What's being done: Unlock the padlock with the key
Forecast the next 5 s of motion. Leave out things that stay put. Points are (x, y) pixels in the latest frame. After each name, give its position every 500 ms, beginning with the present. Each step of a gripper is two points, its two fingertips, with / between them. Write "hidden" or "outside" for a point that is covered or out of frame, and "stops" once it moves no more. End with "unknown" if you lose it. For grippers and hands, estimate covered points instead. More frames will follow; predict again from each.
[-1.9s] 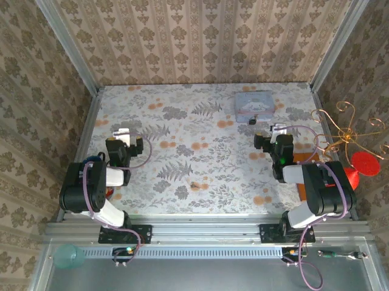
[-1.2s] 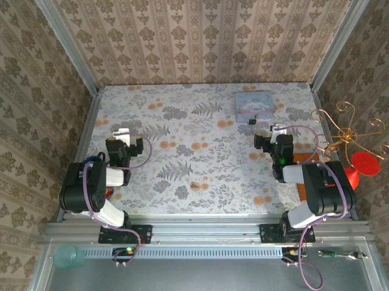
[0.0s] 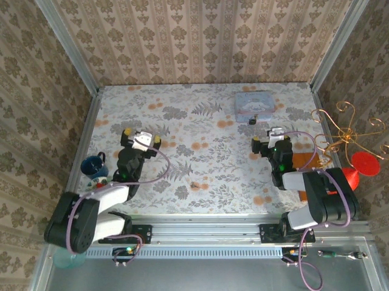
red wine glass: (351, 175) (351, 175) (357, 176) (362, 177) stops
robot's left gripper: (132, 129)/(155, 135) (115, 120)/(140, 117) (122, 144)/(142, 138) (146, 157)/(165, 157) (138, 158)/(158, 157) stops
robot's right gripper: (257, 138)/(278, 136) (253, 133)/(276, 130) (238, 125)/(258, 124) (203, 155)/(224, 148) (194, 172)/(213, 165) (187, 184)/(199, 179) (186, 186)/(195, 182) (194, 184)/(202, 181) (196, 180)/(203, 178) (195, 183)/(203, 180) (195, 182)/(198, 181)

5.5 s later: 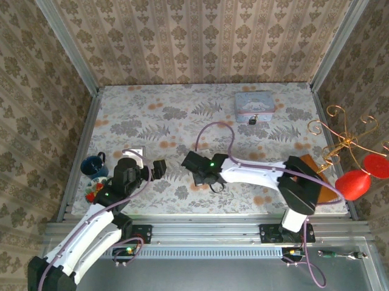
small metal key: hidden (204, 176) (205, 171) (202, 171) (202, 171) (201, 171) (202, 171) (204, 183) (205, 187) stops
robot's left gripper: (142, 159)/(162, 160) (179, 164)/(192, 176) (199, 168)/(204, 176) (203, 169)/(204, 172) (203, 170)/(204, 172) (201, 170)/(201, 171) (201, 170)/(201, 170) (204, 182)/(204, 182) (205, 185)/(205, 186) stops
robot's right gripper: (204, 175)/(205, 175) (204, 164)/(204, 164) (206, 161)/(206, 161) (204, 161)/(204, 161) (202, 161)/(203, 161) (203, 162)/(204, 162) (210, 165)/(221, 163) (210, 184)/(216, 175) (208, 187)/(211, 181) (209, 185)/(210, 182) (209, 186)/(209, 184)

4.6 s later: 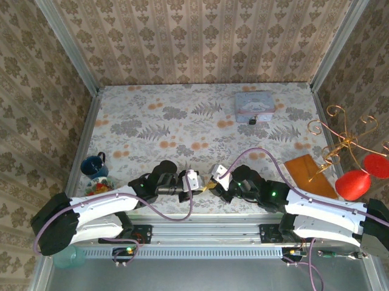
small metal key: (205, 188) (206, 189) (204, 181) (201, 174) (200, 176) (199, 178) (201, 182) (203, 186) (205, 189) stops
robot's left gripper: (206, 187)/(206, 187) (206, 188)/(206, 188) (202, 178)/(203, 185) (195, 172)/(197, 181) (195, 173)/(197, 181) (196, 178)/(197, 180) (200, 183)/(200, 183) (202, 186)/(202, 186) (203, 188)/(203, 189) stops
robot's right gripper: (209, 185)/(210, 182) (209, 186)/(209, 185) (209, 181)/(209, 181) (203, 173)/(204, 173) (203, 176)/(203, 176) (201, 177)/(201, 176) (202, 185)/(206, 176) (207, 191)/(211, 181) (205, 193)/(207, 187) (207, 190)/(208, 186) (207, 190)/(209, 186)

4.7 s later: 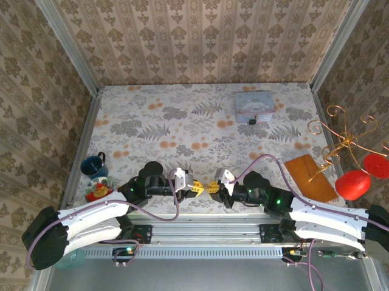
small metal key: (205, 190) (206, 189) (206, 189) (206, 189) (213, 178) (229, 152) (243, 143) (255, 142) (253, 146) (255, 152) (256, 153)
robot's left gripper: (203, 189)/(204, 189) (204, 189)/(204, 189) (204, 190)/(204, 190) (204, 190)/(204, 191) (203, 183)/(204, 192) (194, 149)/(203, 157) (211, 142)/(222, 145) (237, 130)/(248, 131) (248, 120)/(259, 120) (243, 123)/(255, 122) (243, 121)/(252, 120)
robot's right gripper: (207, 190)/(208, 187) (208, 189)/(209, 186) (209, 189)/(210, 186) (208, 189)/(209, 187) (213, 184)/(213, 184) (232, 153)/(232, 152) (250, 147)/(251, 147) (259, 144)/(259, 144) (257, 148)/(257, 148) (257, 153)/(257, 153) (258, 155)/(259, 155)

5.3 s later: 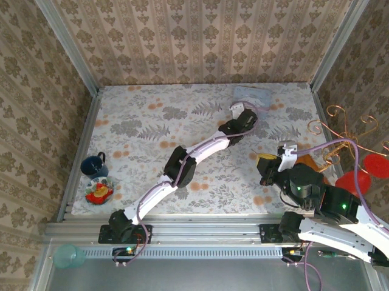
small metal key: (255, 154) (254, 154) (254, 155) (249, 156) (244, 157) (237, 158) (222, 161) (211, 165) (209, 167) (208, 167) (204, 163)
robot's left gripper: (240, 119)/(246, 117) (236, 115)/(246, 114) (236, 111)/(241, 110) (242, 113)/(243, 113) (229, 119)/(235, 121) (196, 133)/(204, 135) (200, 154)/(204, 162) (206, 162)/(207, 168) (207, 167)/(207, 168) stops
robot's right gripper: (258, 156)/(258, 155) (257, 156)/(258, 156) (257, 157)/(257, 157) (258, 158)/(258, 158) (255, 159)/(256, 159) (239, 160)/(239, 160) (221, 162)/(221, 162) (213, 167)/(213, 166) (212, 168)/(212, 168) stops

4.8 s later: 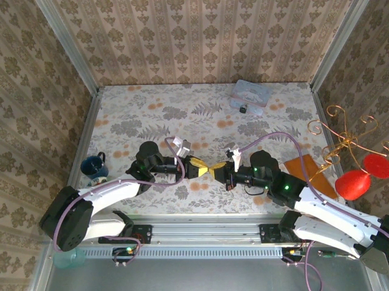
small metal key: (207, 168) (201, 158) (171, 160) (167, 162) stops
robot's left gripper: (207, 168)/(207, 169) (198, 157)/(198, 157) (170, 161)/(170, 161) (164, 165)/(164, 165) (164, 165)/(165, 165) (164, 165)/(164, 165) (164, 165)/(164, 165) (167, 164)/(167, 164) stops
robot's right gripper: (210, 170)/(210, 170) (209, 159)/(217, 155) (198, 131)/(213, 130) (209, 118)/(223, 121) (229, 118)/(240, 121) (239, 113)/(249, 117) (236, 109)/(246, 113) (238, 105)/(247, 109) (240, 106)/(248, 108) (241, 108)/(248, 110) (239, 110)/(244, 111)

